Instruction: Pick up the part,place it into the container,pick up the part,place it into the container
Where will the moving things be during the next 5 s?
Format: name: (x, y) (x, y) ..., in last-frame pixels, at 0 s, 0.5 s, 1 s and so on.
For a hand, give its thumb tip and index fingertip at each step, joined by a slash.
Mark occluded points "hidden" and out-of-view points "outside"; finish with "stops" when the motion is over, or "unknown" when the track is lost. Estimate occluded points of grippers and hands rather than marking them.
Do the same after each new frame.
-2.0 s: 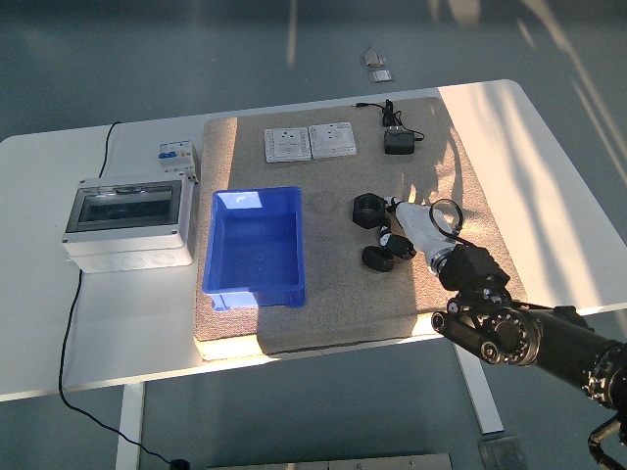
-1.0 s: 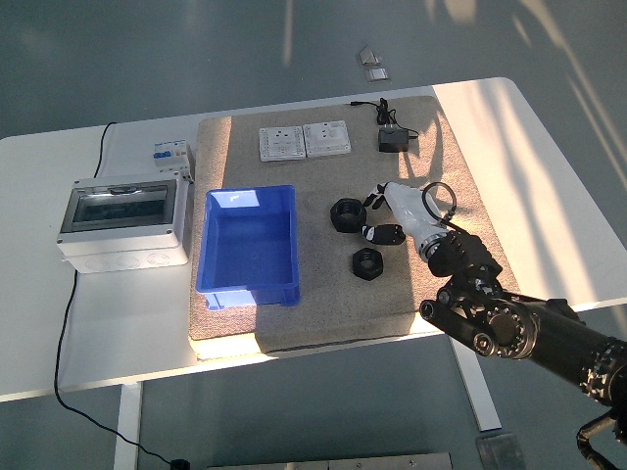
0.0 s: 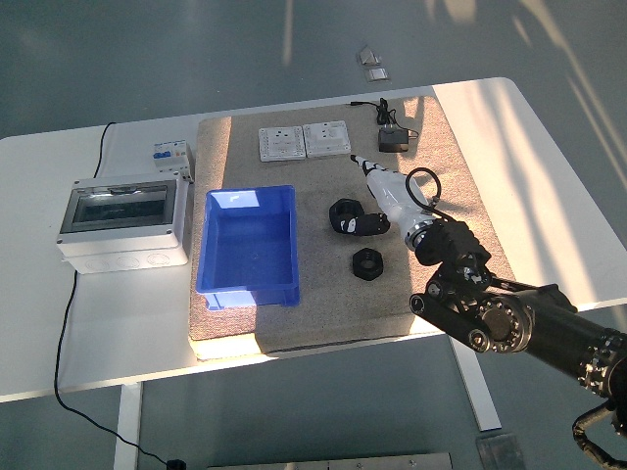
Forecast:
white and black robot hand: (333, 221)/(351, 157) (339, 235)/(353, 170) (329, 258)/(340, 197) (328, 259)/(338, 205) (332, 252)/(335, 207) (343, 244)/(337, 207) (358, 232)/(346, 207) (368, 215)/(355, 208) (365, 200)/(355, 191) (335, 229)/(327, 175) (326, 254)/(328, 194)

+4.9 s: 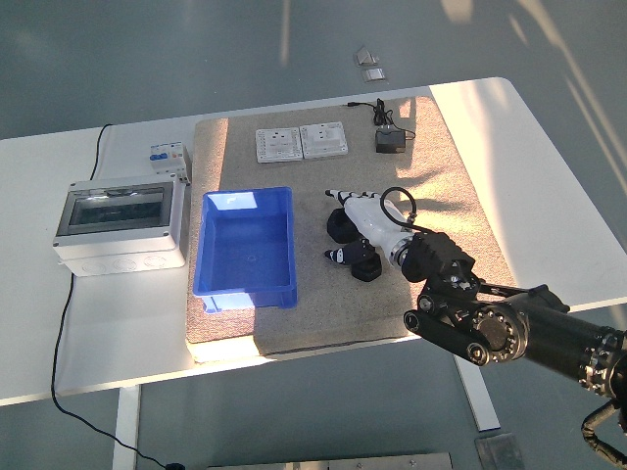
large black hex nut: (345, 225) (345, 225) (343, 228) (337, 212) (309, 176) (256, 211) (256, 223) (255, 222) (249, 251) (244, 273) (248, 271)
white and black robot hand: (325, 254)/(325, 193) (329, 256)/(337, 198) (332, 248)/(338, 208) (327, 230)/(331, 194) (299, 197)/(302, 154) (248, 234)/(243, 186) (248, 246)/(241, 201) (247, 245)/(239, 200) (247, 270)/(235, 226) (255, 261)/(239, 210) (290, 211)/(285, 164)

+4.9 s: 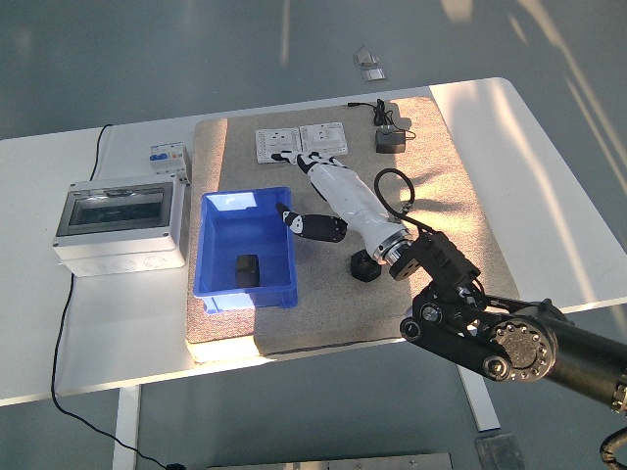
white and black robot hand: (278, 205)/(271, 157) (336, 234)/(338, 195) (349, 254)/(352, 216) (351, 252)/(352, 218) (361, 224)/(371, 189) (391, 225)/(402, 176) (390, 254)/(376, 197) (380, 268)/(352, 216) (374, 278)/(343, 230) (368, 283)/(339, 238) (371, 280)/(349, 253)

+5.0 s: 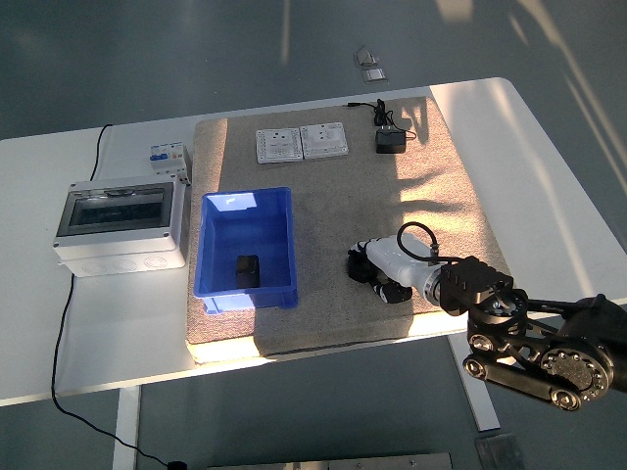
smaller black hex nut: (362, 267) (365, 235) (342, 217) (304, 210) (258, 229) (259, 233) (265, 239) (247, 224) (237, 215) stops
white and black robot hand: (371, 280)/(349, 253) (371, 249)/(354, 219) (347, 232)/(333, 201) (310, 226)/(294, 193) (266, 245)/(242, 211) (268, 248)/(243, 216) (273, 240)/(245, 189) (296, 206)/(293, 141) (355, 151)/(381, 82) (472, 93)/(526, 36) (556, 87)/(604, 51)

